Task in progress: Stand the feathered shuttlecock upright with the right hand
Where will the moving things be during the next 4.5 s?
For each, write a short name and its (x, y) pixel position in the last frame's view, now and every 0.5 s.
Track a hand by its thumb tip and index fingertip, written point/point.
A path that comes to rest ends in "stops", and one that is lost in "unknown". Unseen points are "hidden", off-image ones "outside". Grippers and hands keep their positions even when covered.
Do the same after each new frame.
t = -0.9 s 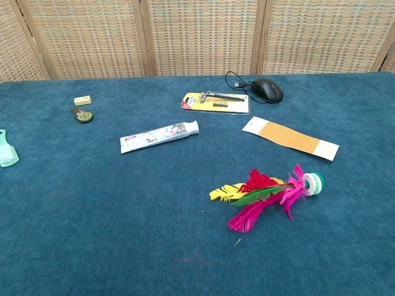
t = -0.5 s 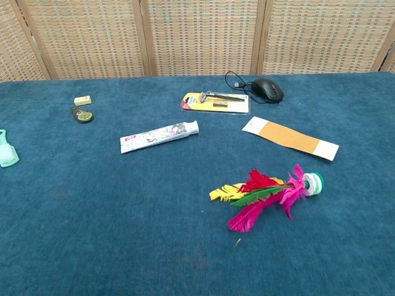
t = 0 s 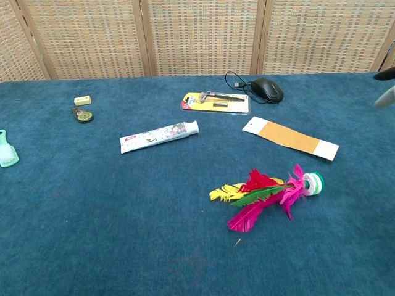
colorful feathered shuttlecock: (267, 195) (267, 195) (267, 195) (267, 195) (264, 194) (256, 192) (236, 187) (229, 175) (255, 167) (256, 168)
five-fingered robot hand: (394, 145)/(376, 105) (320, 199)/(283, 163) (280, 212)/(248, 183) (269, 200)/(250, 183) (257, 193)/(251, 187) (249, 189)/(245, 186) (233, 178)/(226, 175) (237, 158)/(230, 155) (274, 148)/(262, 131) (317, 134)/(287, 55)

